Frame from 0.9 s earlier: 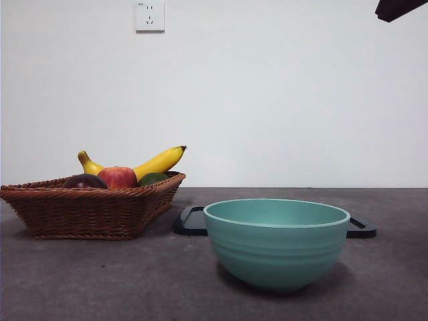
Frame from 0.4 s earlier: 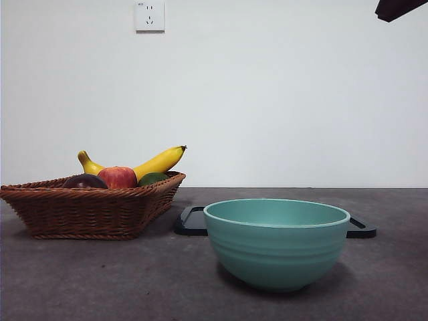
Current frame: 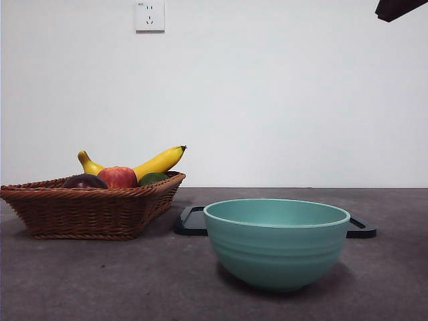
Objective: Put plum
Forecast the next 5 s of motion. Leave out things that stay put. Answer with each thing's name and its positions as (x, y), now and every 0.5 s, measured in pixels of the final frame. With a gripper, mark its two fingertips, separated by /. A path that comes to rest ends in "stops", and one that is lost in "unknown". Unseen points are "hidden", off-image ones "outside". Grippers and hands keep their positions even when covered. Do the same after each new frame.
black robot gripper: (377, 13)/(387, 21) (403, 0)/(413, 5) outside outside outside outside outside outside outside outside outside

